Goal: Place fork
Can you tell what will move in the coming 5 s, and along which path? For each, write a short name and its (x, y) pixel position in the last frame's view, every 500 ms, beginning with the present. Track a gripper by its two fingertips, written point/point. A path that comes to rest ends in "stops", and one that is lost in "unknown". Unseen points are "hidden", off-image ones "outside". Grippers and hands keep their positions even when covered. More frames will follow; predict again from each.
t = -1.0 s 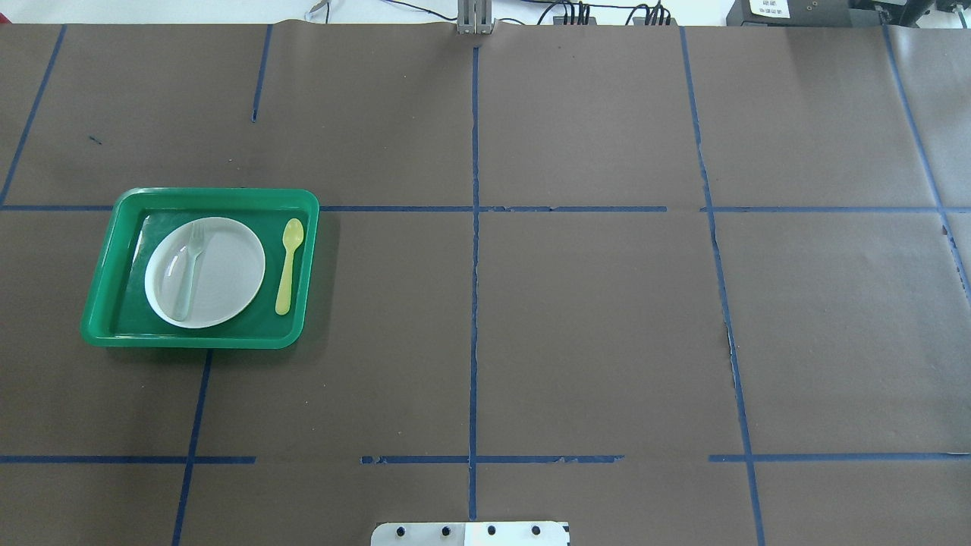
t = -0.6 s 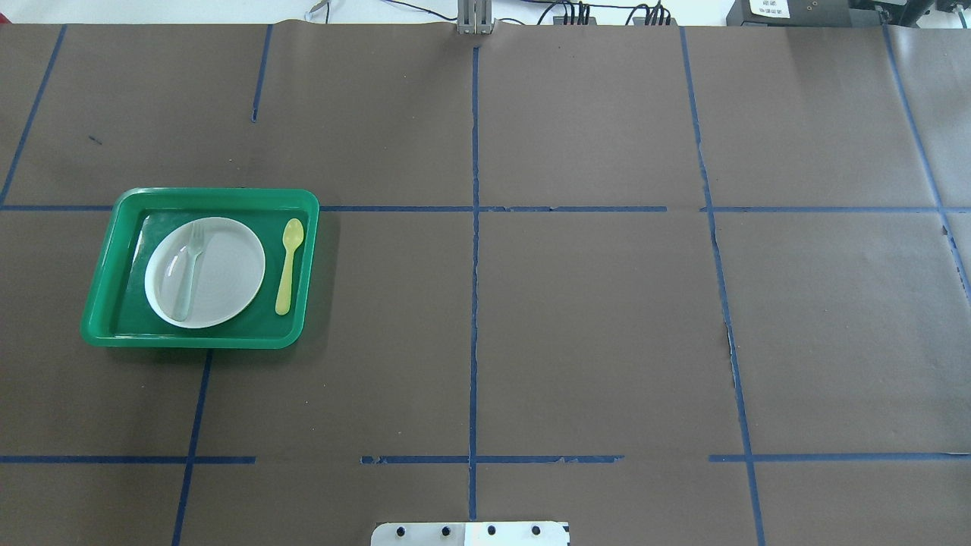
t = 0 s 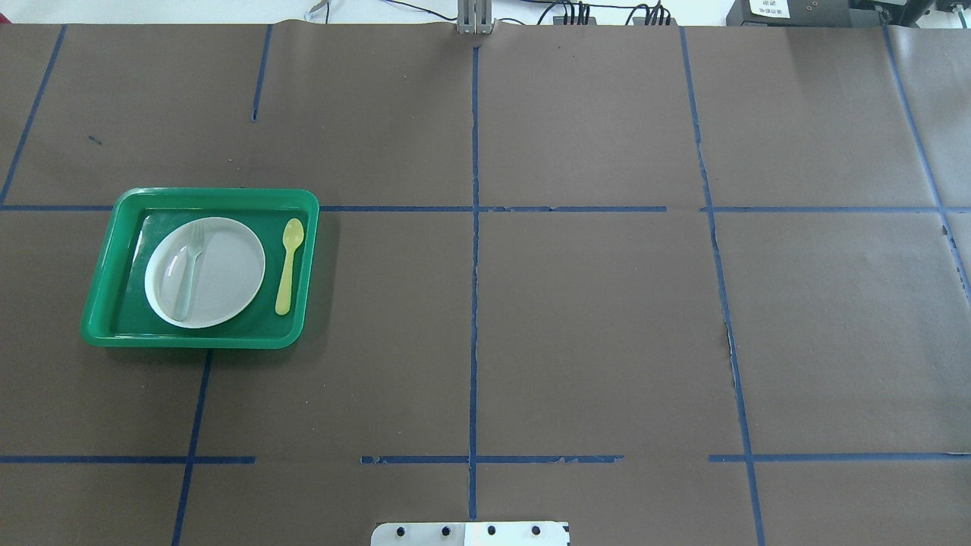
pale translucent plastic fork: (190, 273) (190, 273) (190, 273) (190, 273) (190, 273) (190, 273) (190, 274) (189, 277) (157, 263) (120, 248) (113, 250)
black robot gripper: outside (28, 212)/(47, 212) (166, 233)/(190, 235) (176, 251)/(200, 251) (182, 264)/(206, 264) (184, 273)/(209, 273) (186, 277)/(202, 277) (186, 280)/(199, 280) (153, 266)/(166, 267) (117, 251)/(129, 252) (108, 253)/(122, 254)

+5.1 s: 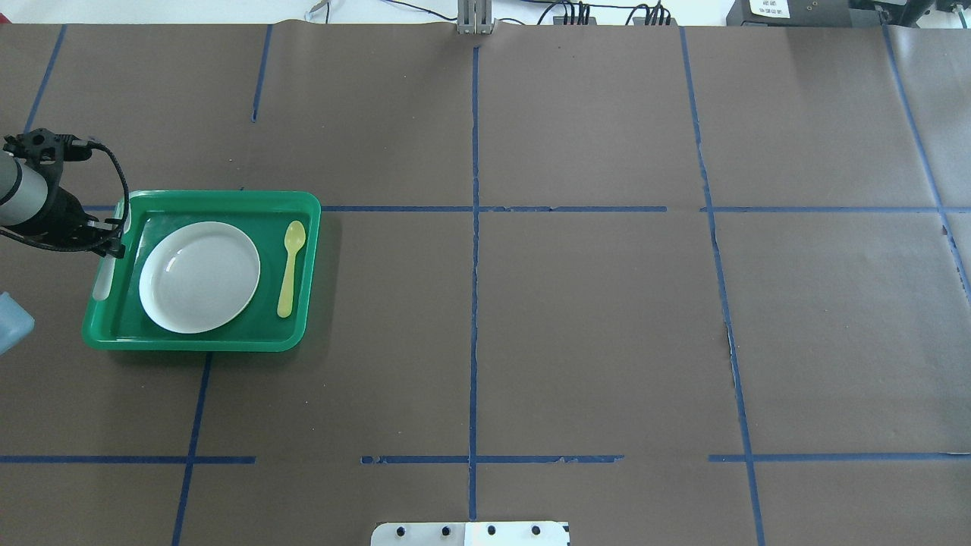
pale translucent plastic fork: (112, 250) (114, 250) (119, 253) (129, 261) (137, 265) stops
black robot gripper: (108, 253)/(121, 255) (109, 255)/(121, 256) (114, 257)/(127, 258) (120, 260)/(139, 262) (116, 256)/(141, 258) outside outside outside outside outside outside

